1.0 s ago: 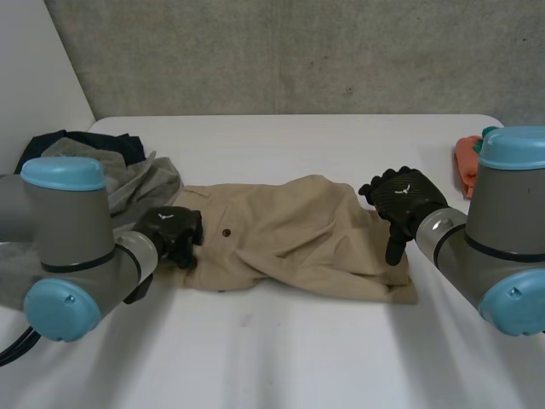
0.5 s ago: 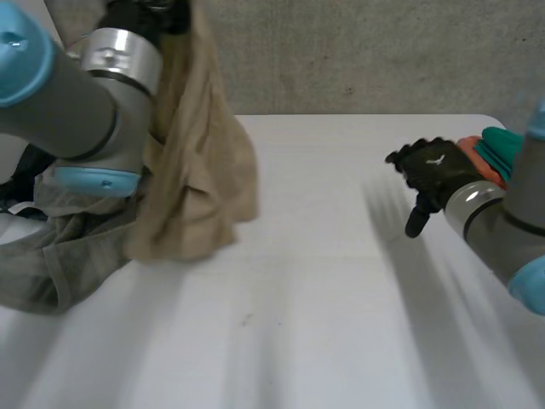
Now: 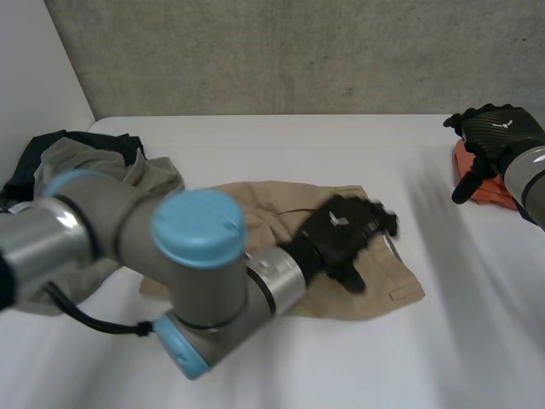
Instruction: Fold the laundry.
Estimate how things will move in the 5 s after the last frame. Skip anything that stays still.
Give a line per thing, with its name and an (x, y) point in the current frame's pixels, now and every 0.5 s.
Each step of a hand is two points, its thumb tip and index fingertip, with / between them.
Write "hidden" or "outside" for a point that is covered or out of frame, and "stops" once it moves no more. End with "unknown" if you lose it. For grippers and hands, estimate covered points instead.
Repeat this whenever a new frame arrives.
khaki shorts: (285, 251) (287, 249) (287, 226) (284, 128) (291, 167) (295, 204) (295, 201) (299, 220) (304, 242) (304, 255) (301, 256)
left robot hand: (361, 290)/(394, 233) (270, 266)/(292, 220) (193, 225)/(206, 191) (177, 120)/(187, 97) (191, 214)/(201, 198) (204, 285)/(217, 247) (211, 258)/(222, 229) (214, 249)/(228, 221) (220, 236)/(237, 210) (210, 230)/(228, 209) (188, 237)/(205, 212)
right robot hand: (456, 200)/(445, 124) (399, 204)/(388, 159) (359, 188)/(347, 168) (385, 87)/(372, 74) (387, 176)/(379, 159) (394, 249)/(382, 223) (402, 243)/(389, 217) (411, 260)/(390, 231) (420, 278)/(390, 246) (425, 288)/(391, 254) (424, 287)/(389, 253)

